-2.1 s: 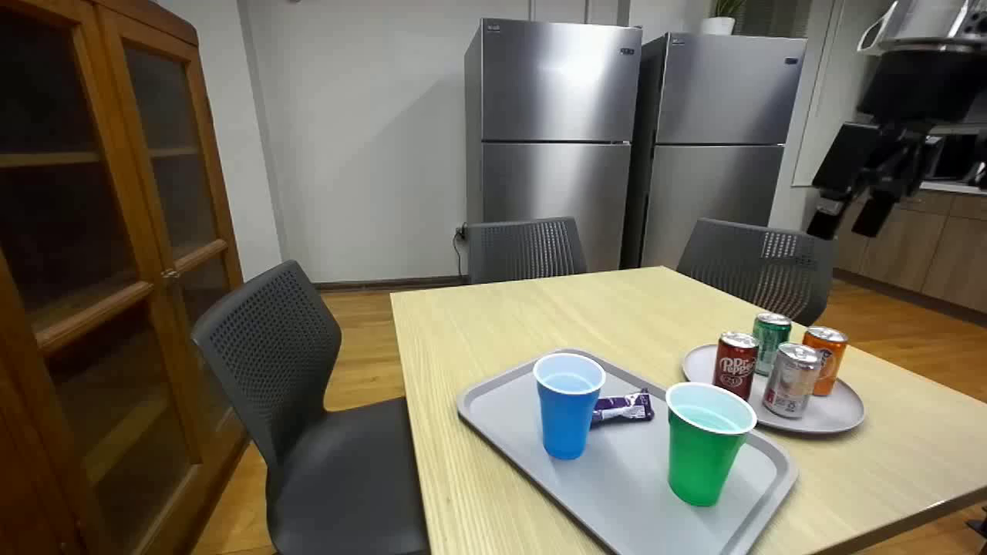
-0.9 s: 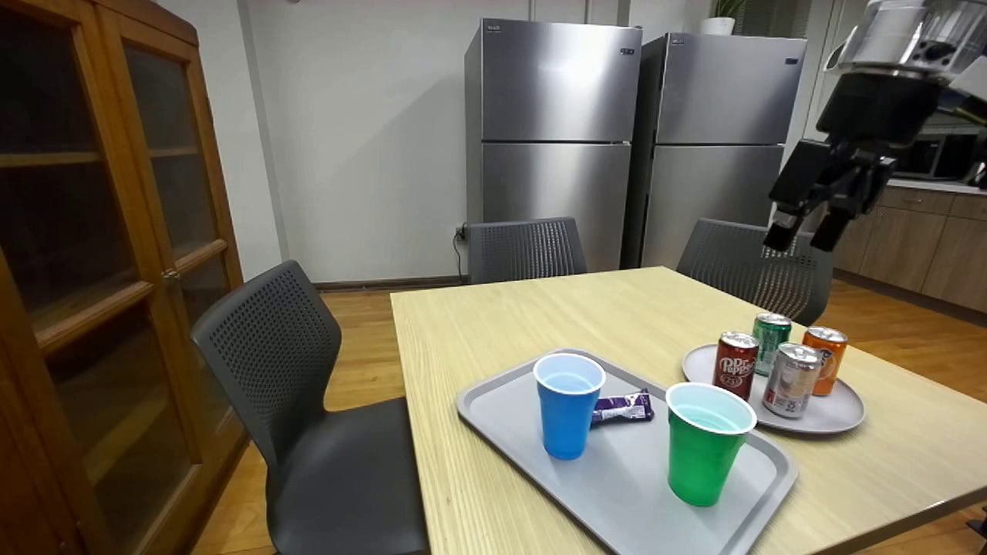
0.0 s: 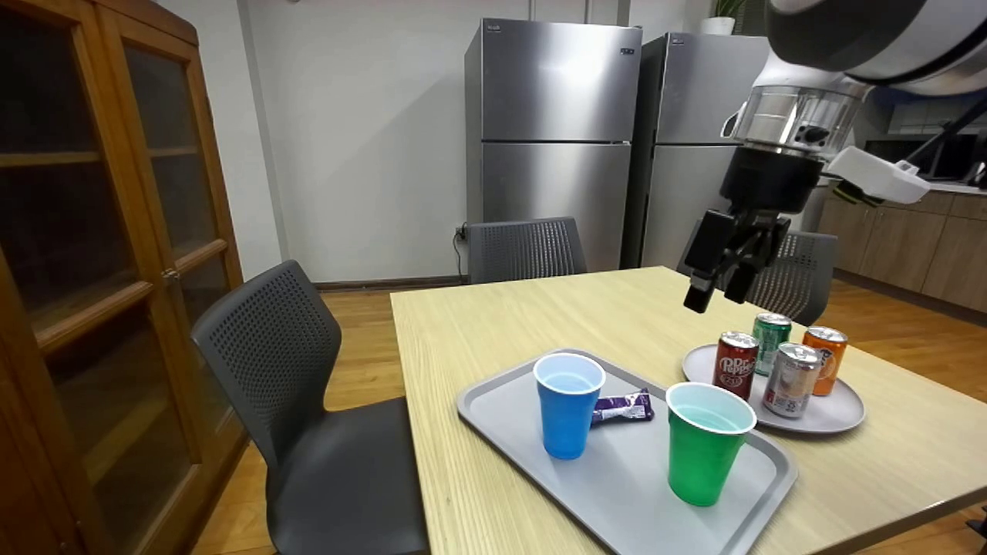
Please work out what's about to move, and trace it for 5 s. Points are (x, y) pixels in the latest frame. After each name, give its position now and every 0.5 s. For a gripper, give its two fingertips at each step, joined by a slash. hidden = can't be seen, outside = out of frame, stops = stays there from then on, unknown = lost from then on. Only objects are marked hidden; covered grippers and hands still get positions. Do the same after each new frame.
blue plastic cup: (568, 405) (568, 405) (568, 405) (568, 405) (568, 405) (568, 404) (555, 387) (542, 370) (516, 366) (518, 405) (530, 460)
gripper: (730, 299)/(697, 310) (690, 319)/(660, 336) (656, 339)/(626, 358) (634, 342)/(605, 364) (616, 343)/(584, 365) (602, 361)/(576, 380) (578, 371)/(570, 376) (556, 346)/(555, 347) (532, 332)/(531, 333) (519, 367)/(518, 368) (540, 419)/(538, 421)

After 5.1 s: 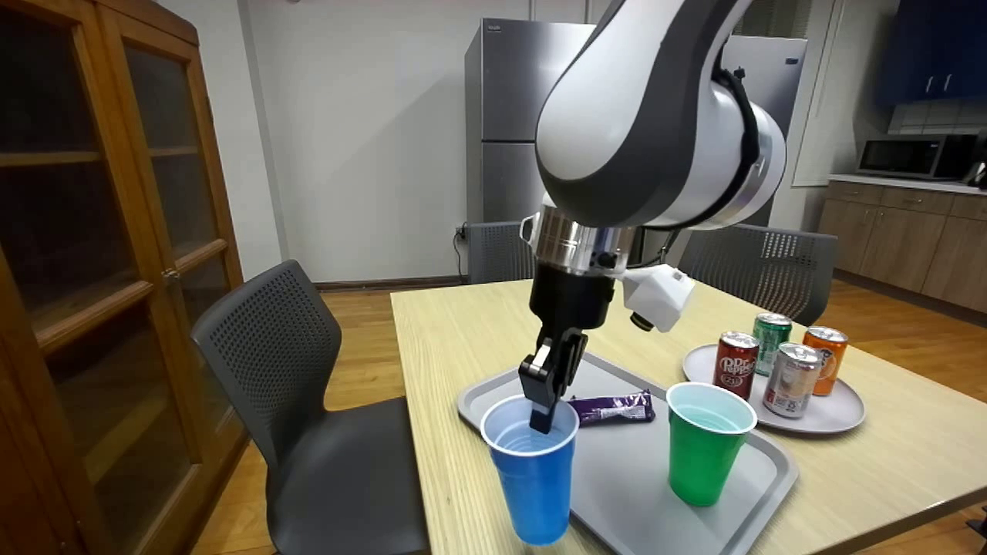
blue plastic cup: (532, 467) (518, 492) (510, 500) stops
gripper: (541, 425)/(540, 427) (526, 445)/(525, 447) (514, 446)/(510, 452) (522, 417)/(500, 450) (532, 368)/(495, 404) (578, 341)/(540, 367) (623, 340)/(580, 358) (624, 357)/(581, 375) (622, 364)/(578, 380) (616, 366)/(570, 383) (612, 365)/(577, 389)

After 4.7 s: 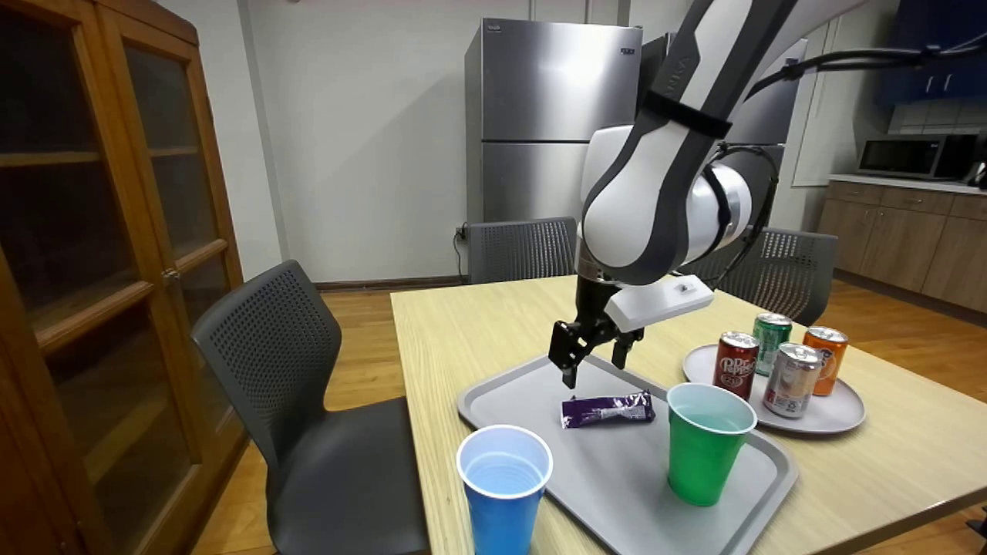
purple snack bar: (608, 410) (608, 410) (608, 410) (608, 410) (608, 410) (608, 410) (608, 409) (600, 399) (580, 376) (542, 358) (508, 356)
gripper: (614, 366)/(571, 385) (617, 368)/(591, 395) (625, 379)/(614, 412) (613, 381)/(608, 417) (611, 384)/(606, 421) (608, 391)/(604, 424) (605, 409)/(603, 421) (598, 402)/(597, 409) (576, 379)/(575, 386) (541, 361)/(539, 367) (506, 357)/(504, 364)

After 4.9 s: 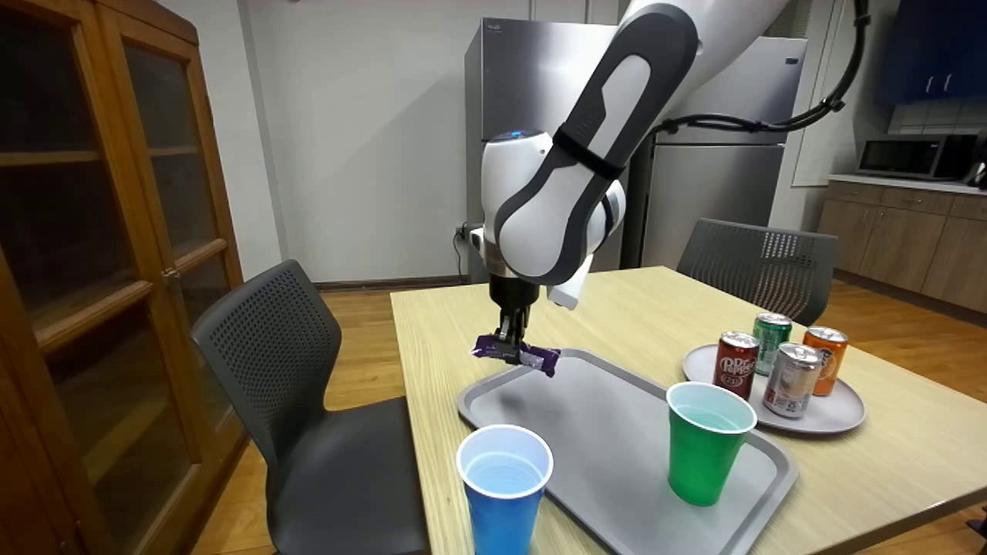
purple snack bar: (517, 355) (485, 359) (466, 362) stops
gripper: (515, 357)/(513, 363) (484, 362)/(482, 368) (465, 364)/(463, 370) (459, 362)/(457, 368) (459, 359)/(455, 369) (461, 346)/(447, 377) (467, 332)/(449, 366) (479, 325)/(460, 359) (509, 326)/(489, 361) (553, 333)/(527, 368) (604, 330)/(574, 366)

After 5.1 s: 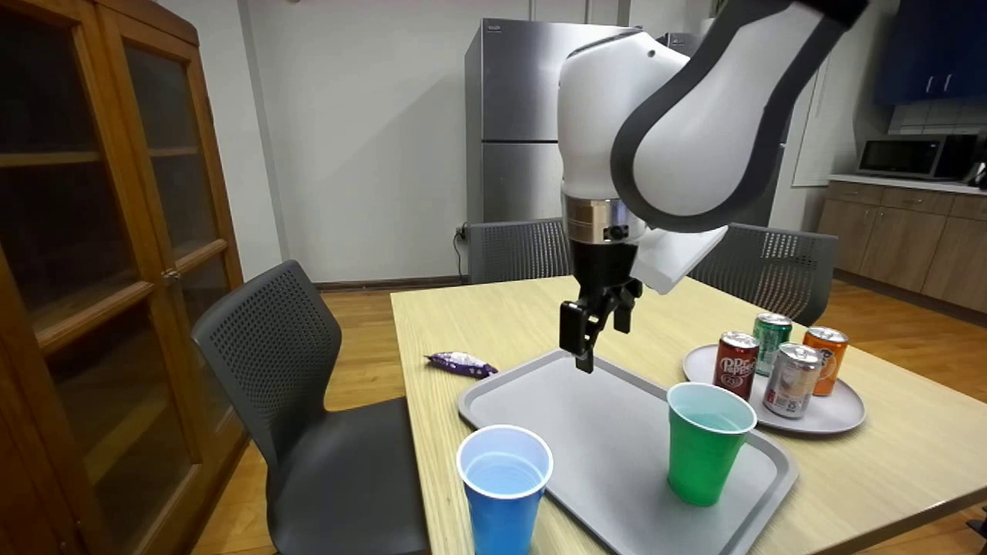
green plastic cup: (706, 442) (706, 442) (706, 442) (706, 442) (706, 442) (706, 442) (706, 442) (706, 442) (703, 441) (693, 428) (670, 389)
gripper: (618, 331)/(587, 368) (678, 352)/(647, 394) (705, 368)/(673, 414) (708, 378)/(671, 421) (724, 395)/(687, 439) (719, 405)/(682, 448) (703, 407)/(664, 447) (690, 423)/(663, 449) (681, 436)/(678, 438) (675, 427)/(673, 428) (640, 388)/(639, 388)

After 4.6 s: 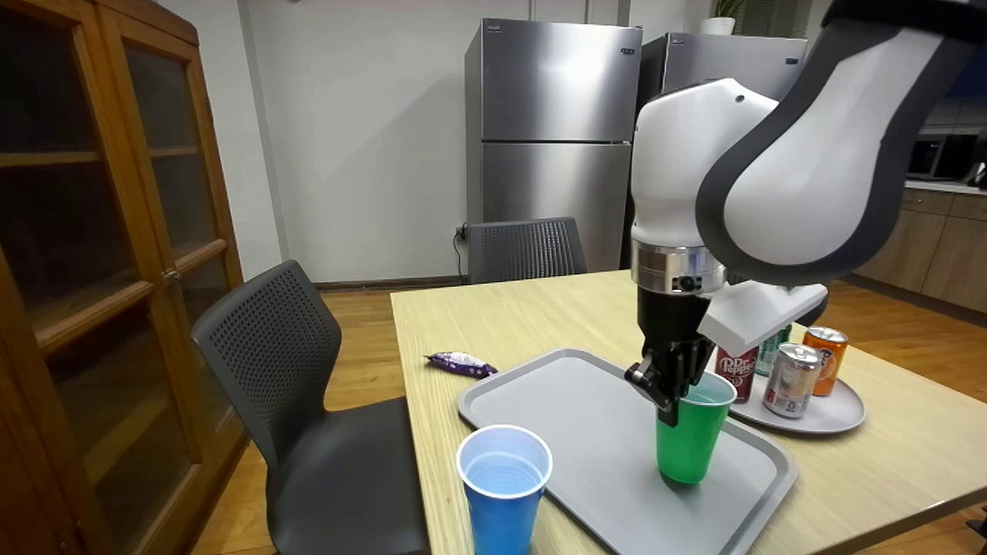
green plastic cup: (691, 426) (665, 380) (638, 335) (639, 321) (640, 309) (640, 313) (635, 318) (630, 323) stops
gripper: (669, 420)/(668, 421) (632, 379)/(631, 380) (616, 329)/(615, 330) (618, 310)/(617, 310) (623, 305)/(622, 305) (624, 308)/(623, 309) (619, 314)/(618, 314) (615, 318)/(614, 318) (620, 316)/(606, 322) (621, 290)/(587, 303) (631, 267)/(595, 279)

